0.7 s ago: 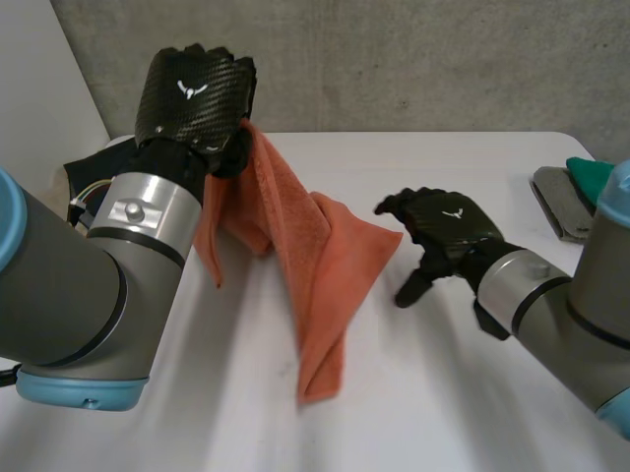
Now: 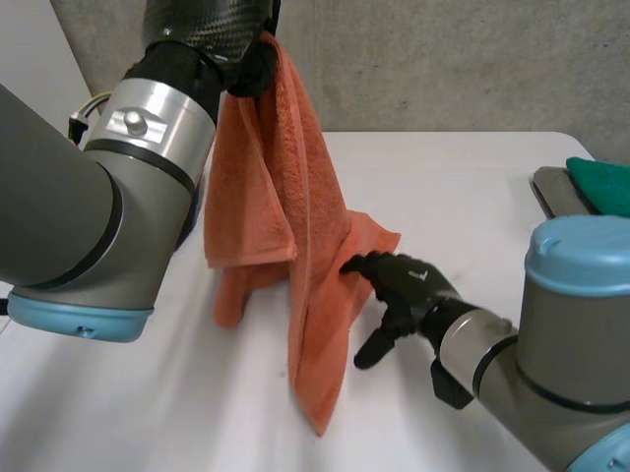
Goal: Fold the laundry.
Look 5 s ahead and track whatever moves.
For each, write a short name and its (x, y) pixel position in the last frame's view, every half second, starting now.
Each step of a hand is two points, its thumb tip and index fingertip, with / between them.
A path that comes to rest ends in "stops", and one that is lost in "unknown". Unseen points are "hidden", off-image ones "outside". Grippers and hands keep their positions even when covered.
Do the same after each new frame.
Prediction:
orange towel: (287, 228) (289, 251) (290, 274) (272, 269) (281, 269) (289, 242) (297, 207) (304, 172) (320, 202) (340, 249) (340, 249)
left robot hand: (266, 49)/(266, 33) (244, 94)/(244, 79) (223, 139)/(223, 125) (210, 128)/(210, 114) (213, 172)/(215, 158) (208, 179)/(210, 165) (200, 173)/(203, 159) (192, 168)/(196, 154) (196, 214)/(212, 177) (203, 272)/(234, 208) (225, 259)/(254, 218)
right robot hand: (360, 363)/(343, 270) (390, 345)/(369, 256) (419, 326)/(396, 242) (349, 423)/(332, 369) (437, 311)/(426, 286) (467, 251)/(456, 229) (476, 211)/(466, 190) (485, 170)/(476, 151) (505, 214)/(495, 193) (528, 278)/(517, 256) (523, 290)/(511, 266)

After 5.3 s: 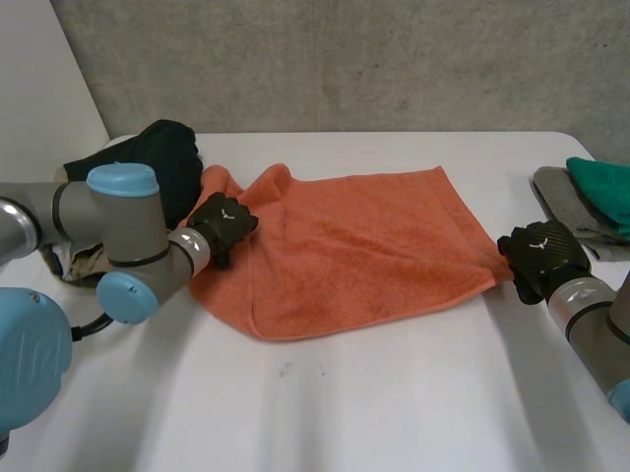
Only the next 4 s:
orange towel: (340, 249) (345, 259) (359, 271) (360, 192) (350, 133) (358, 245) (363, 253) (368, 261) (374, 269)
left robot hand: (225, 263)/(250, 233) (185, 270)/(204, 242) (167, 270)/(177, 249) (159, 269)/(164, 254) outside (167, 248)/(169, 232) (176, 229)/(179, 214) (184, 221)/(189, 200) (189, 261)/(198, 202)
right robot hand: (523, 292)/(511, 267) (549, 304)/(531, 281) (577, 298)/(557, 278) (594, 293)/(574, 273) outside (573, 261)/(557, 241) (553, 234)/(540, 216) (540, 226)/(526, 199) (556, 286)/(523, 211)

